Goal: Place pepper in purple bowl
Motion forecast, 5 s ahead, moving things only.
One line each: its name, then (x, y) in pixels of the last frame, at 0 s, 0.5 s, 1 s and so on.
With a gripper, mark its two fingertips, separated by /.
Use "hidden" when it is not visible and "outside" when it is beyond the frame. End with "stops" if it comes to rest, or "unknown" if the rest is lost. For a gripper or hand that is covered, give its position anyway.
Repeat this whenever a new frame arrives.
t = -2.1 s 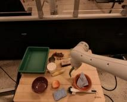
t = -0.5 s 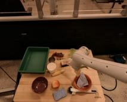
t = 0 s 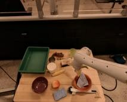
green pepper: (80, 68) (80, 68) (80, 68) (80, 68) (80, 68) (80, 68) (80, 68) (80, 68) (79, 67) (77, 67) (73, 67)
robot's right gripper: (78, 76)/(69, 65) (79, 77)/(70, 66) (79, 76)/(71, 66) (81, 74)/(73, 63) (82, 72)/(74, 62) (83, 71)/(75, 61) (83, 71)/(75, 61) (82, 71)/(75, 63) (79, 69)/(77, 66) (78, 68)/(78, 67) (79, 65)/(78, 65)

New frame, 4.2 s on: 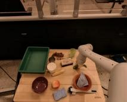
green pepper: (79, 66) (75, 67) (72, 68) (68, 68) (65, 69) (61, 70) (58, 71) (54, 72) (52, 73) (52, 74) (51, 76)
robot's right gripper: (78, 68)/(77, 67) (78, 67)/(78, 67) (77, 65)/(77, 64) (70, 64)/(69, 64) (66, 66)/(65, 66) (63, 69)/(60, 67) (57, 71)/(56, 71) (54, 73)/(53, 73) (51, 75)/(49, 75) (47, 77)/(45, 77) (43, 79)/(42, 79)

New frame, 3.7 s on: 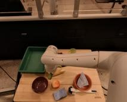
green pepper: (53, 72) (52, 73) (51, 75) (50, 76) (49, 78) (49, 79) (48, 81) (47, 82) (46, 83) (45, 85) (44, 86)
robot's right gripper: (52, 74)/(51, 74) (49, 76)/(48, 76) (46, 78)/(44, 77) (43, 80)/(41, 80) (41, 80)/(39, 80) (40, 80)/(39, 80) (41, 80)/(36, 80) (43, 79)/(34, 80) (43, 79)/(35, 79) (42, 78)/(37, 79) (40, 78)/(38, 78)

